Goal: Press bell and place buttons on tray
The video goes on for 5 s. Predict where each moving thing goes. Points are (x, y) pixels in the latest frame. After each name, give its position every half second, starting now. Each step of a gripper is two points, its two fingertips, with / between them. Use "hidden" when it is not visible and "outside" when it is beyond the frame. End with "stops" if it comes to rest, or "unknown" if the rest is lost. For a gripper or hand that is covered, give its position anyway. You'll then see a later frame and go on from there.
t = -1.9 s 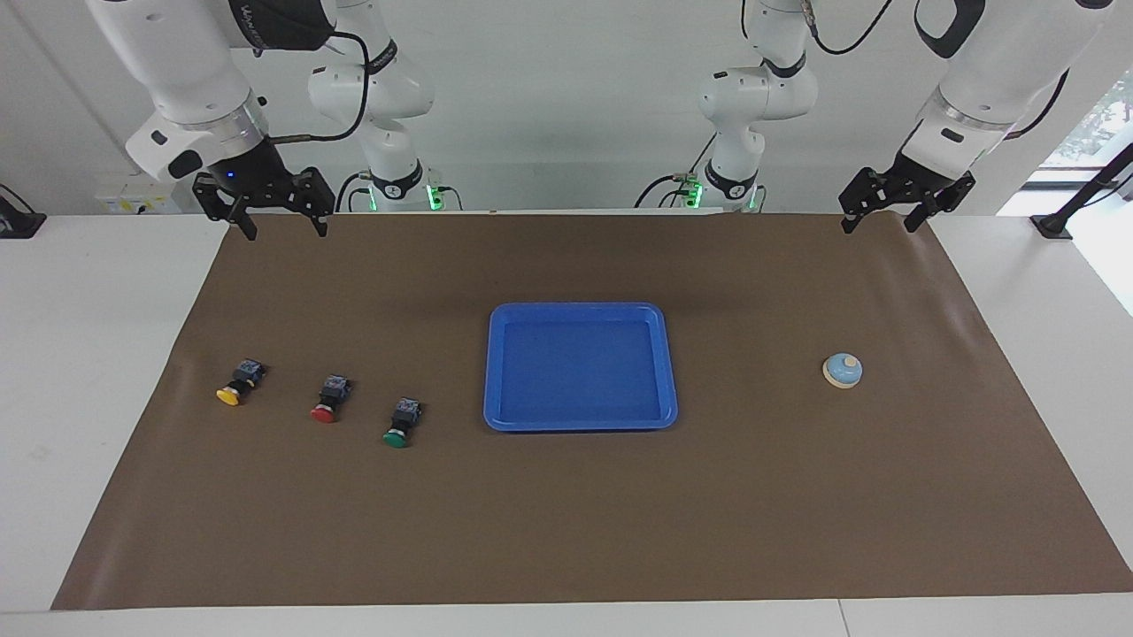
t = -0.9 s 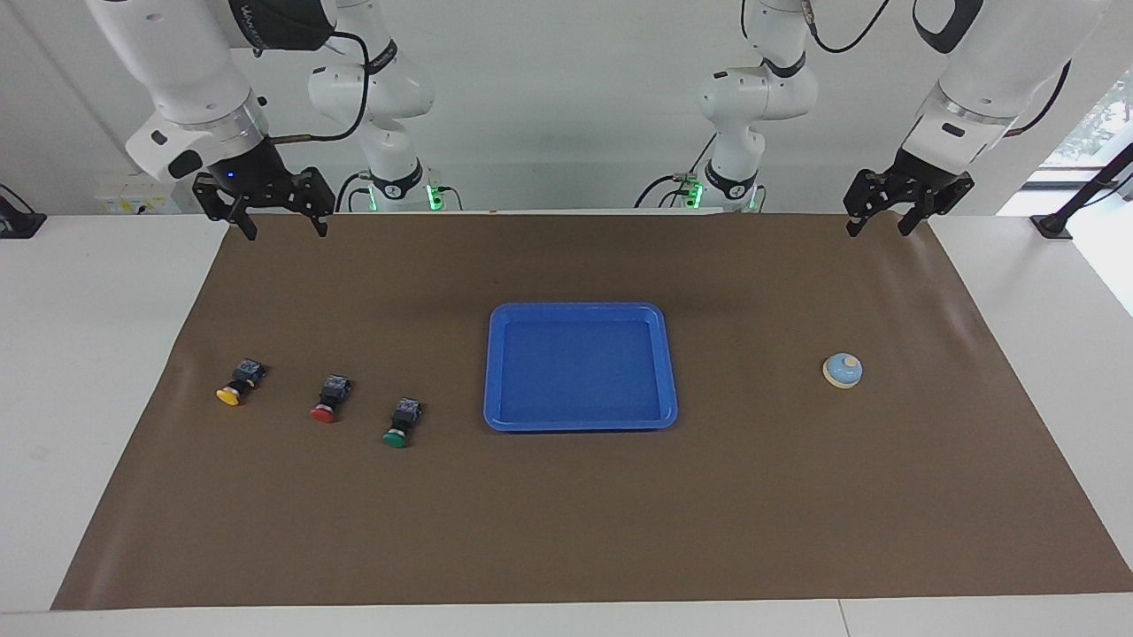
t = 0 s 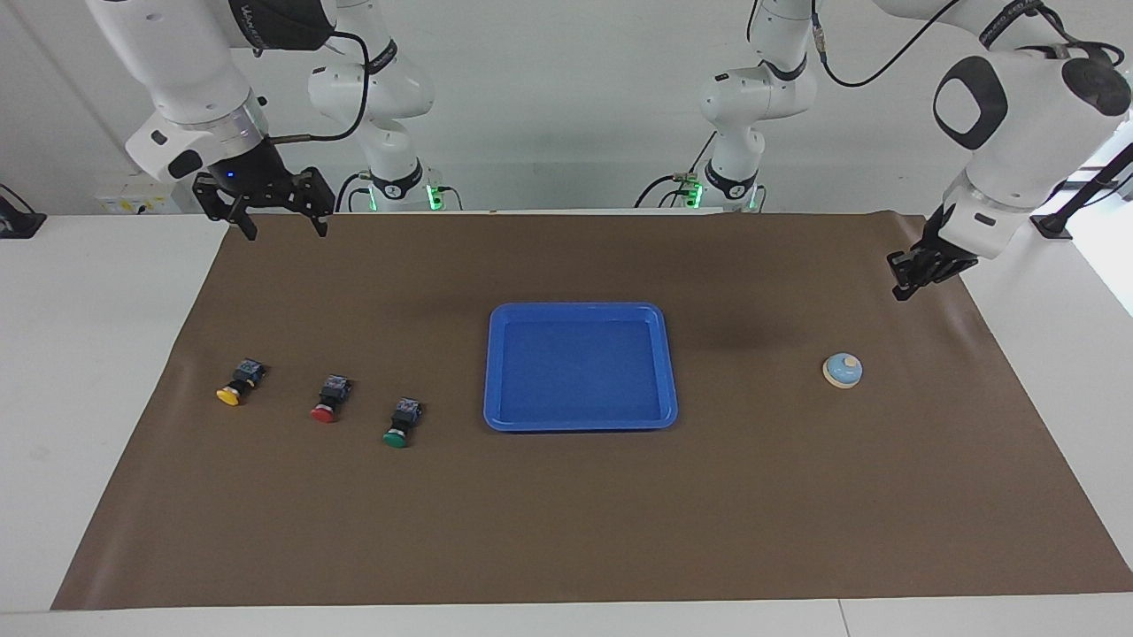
robot's left gripper: (903, 294)/(904, 294) (889, 340)/(889, 340) (868, 349)/(869, 349) (860, 357)/(860, 357) (857, 360)/(857, 360) (889, 312)/(890, 312) (889, 258)/(909, 256) (876, 249)/(931, 245) (873, 242)/(929, 238) (872, 236)/(928, 232) (861, 236)/(917, 233)
robot's right gripper: (254, 234)/(320, 231) (254, 234)/(320, 231) (254, 234)/(320, 231) (254, 234)/(320, 231) (254, 234)/(320, 231) (256, 233)/(321, 230) (260, 228)/(324, 225) (300, 274)/(361, 275) (368, 363)/(422, 369) (382, 402)/(431, 411) (387, 419)/(431, 429)

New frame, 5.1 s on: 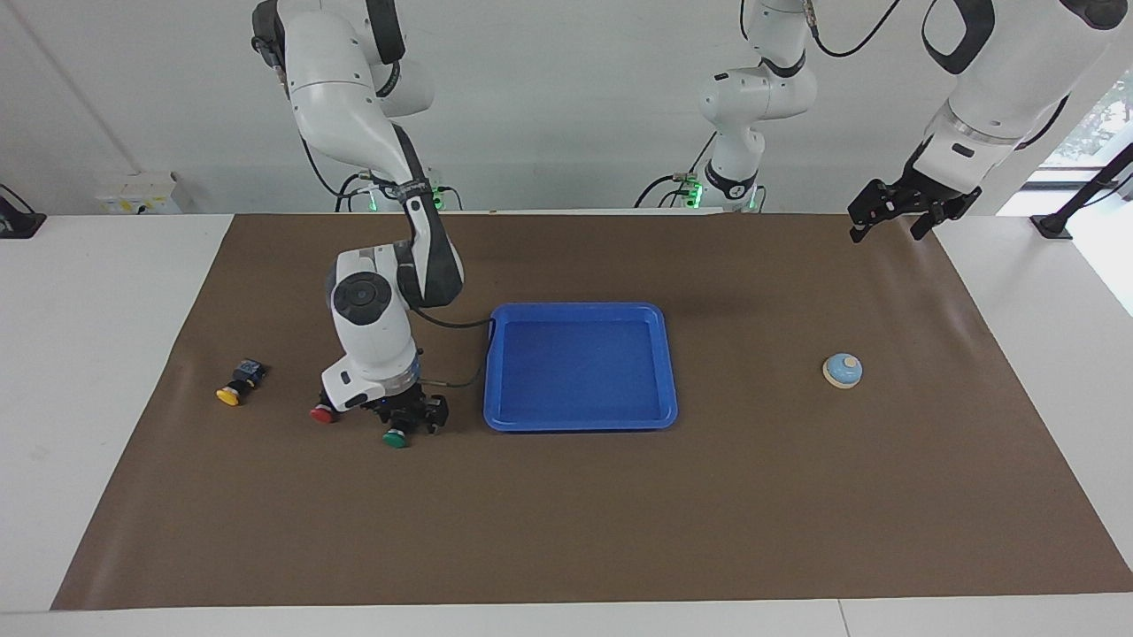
green push button: (402, 421) (409, 425) (448, 393) (501, 371) (532, 365) stops
red push button: (329, 398) (329, 398) (329, 398) (329, 398) (329, 398) (329, 398) (329, 398) (329, 398) (330, 399) (339, 395) (402, 370)
robot's right gripper: (387, 420)/(430, 429) (400, 422)/(420, 427) (438, 386)/(459, 391) (514, 365)/(534, 369) (526, 367)/(545, 370) (499, 350)/(545, 364) (366, 354)/(417, 368) (306, 379)/(354, 390) (317, 389)/(357, 398) (332, 393)/(351, 397) (398, 356)/(421, 360)

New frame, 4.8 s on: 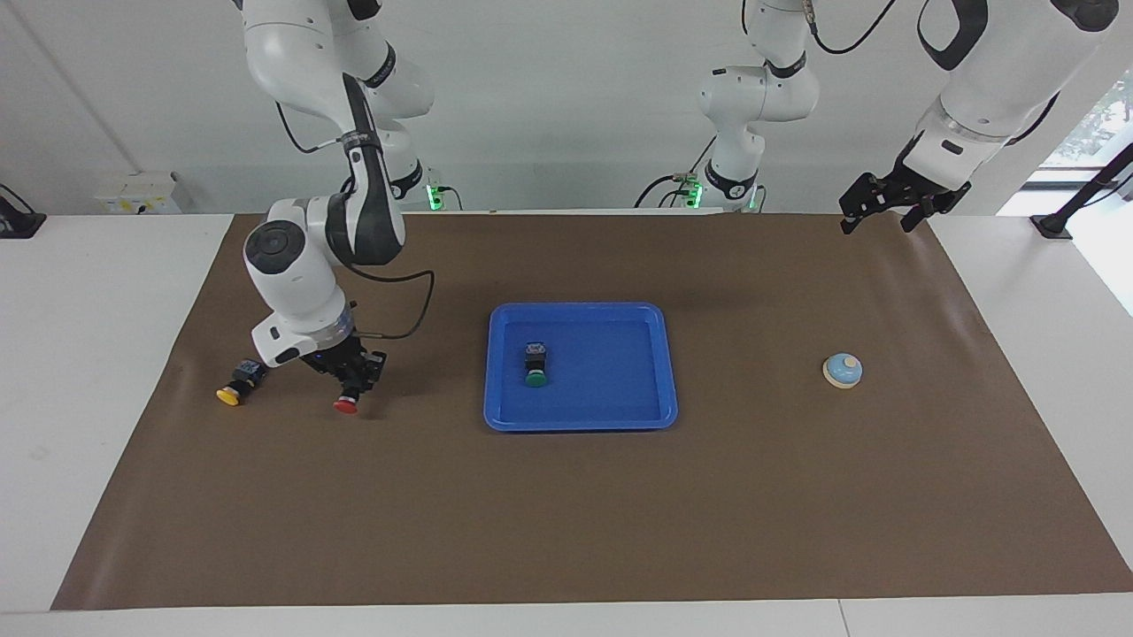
red push button: (351, 389) (471, 343) (577, 345) stops
yellow push button: (241, 382) (241, 382) (241, 382) (241, 382) (241, 382) (241, 382) (241, 382) (241, 382) (241, 382) (239, 381) (299, 365)
robot's right gripper: (351, 380)/(372, 383) (479, 330)/(501, 333) (565, 339)/(586, 340) (572, 346)/(592, 347) (548, 334)/(594, 339) (372, 328)/(425, 341) (229, 339)/(282, 351) (217, 356)/(265, 367) (216, 373)/(262, 382) (233, 381)/(254, 385) (253, 376)/(275, 379)

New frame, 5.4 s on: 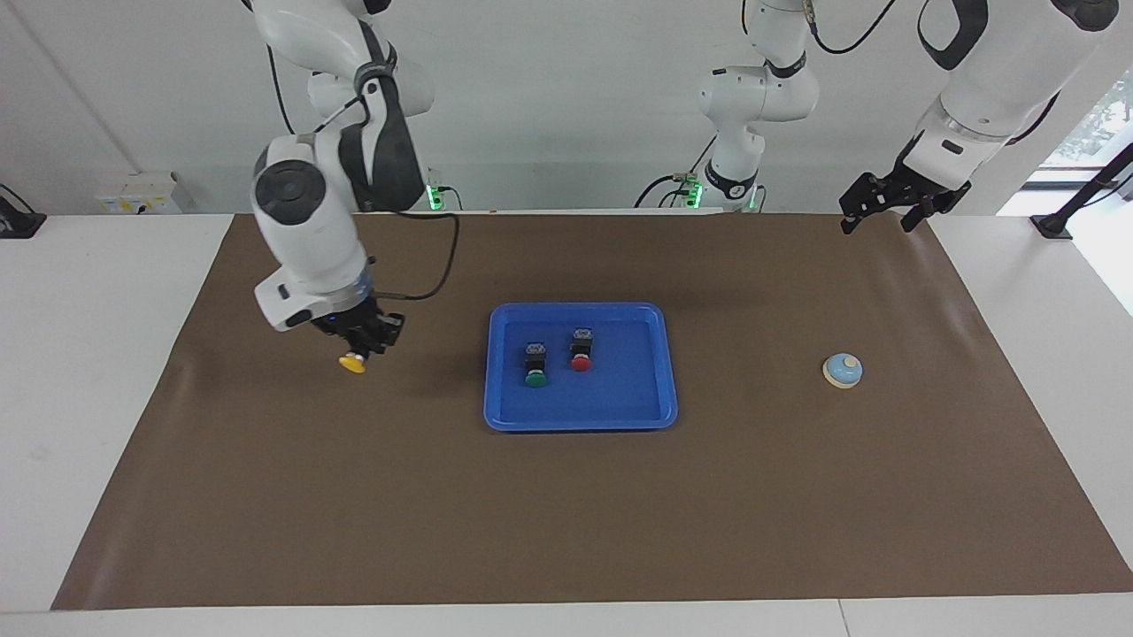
yellow push button: (359, 350) (518, 318) (598, 331) (619, 336) (625, 342) stops
robot's left gripper: (850, 228)/(906, 225) (850, 228)/(906, 225) (850, 228)/(906, 225) (850, 228)/(906, 225) (850, 228)/(906, 225) (850, 228)/(906, 225) (850, 218)/(905, 215) (856, 224)/(911, 221) (895, 256)/(912, 253) (877, 325)/(877, 325) (862, 347)/(862, 347)
robot's right gripper: (353, 345)/(376, 350) (515, 310)/(537, 314) (596, 333)/(617, 335) (615, 340)/(635, 341) (618, 343)/(640, 345) (584, 338)/(633, 344) (439, 331)/(494, 343) (295, 298)/(358, 299) (255, 207)/(320, 207) stops

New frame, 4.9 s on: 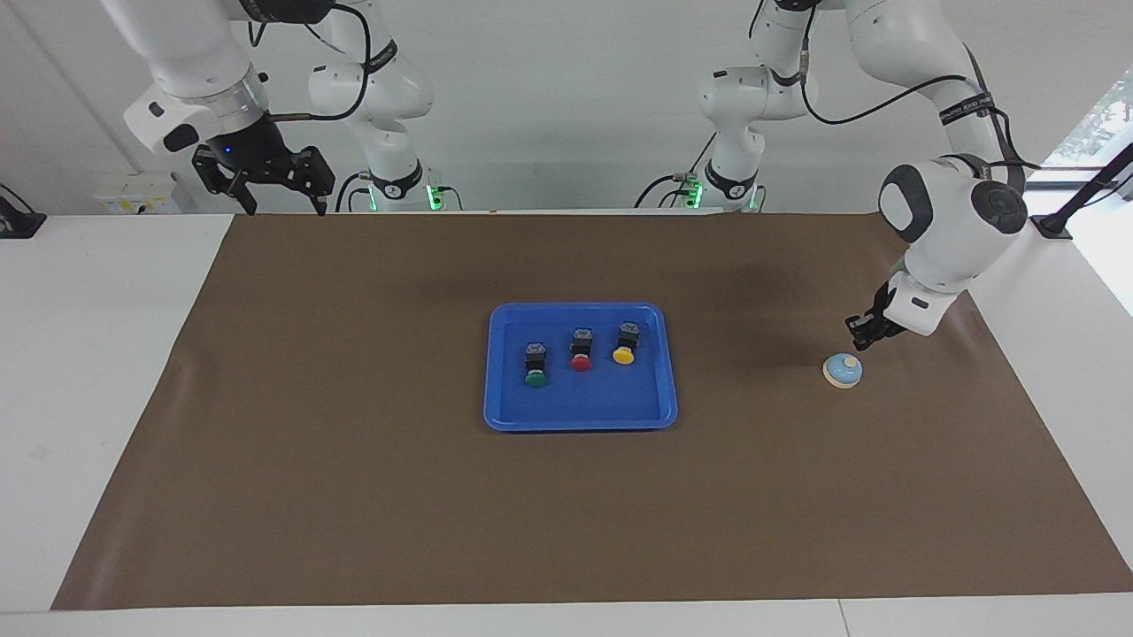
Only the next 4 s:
robot's left gripper: (863, 346)/(863, 346) (855, 351)/(856, 351) (852, 360)/(852, 360) (854, 356)/(854, 356) (893, 310)/(904, 307) (888, 226)/(938, 218) (876, 222)/(929, 216) (877, 226)/(930, 220) (875, 235)/(929, 229)

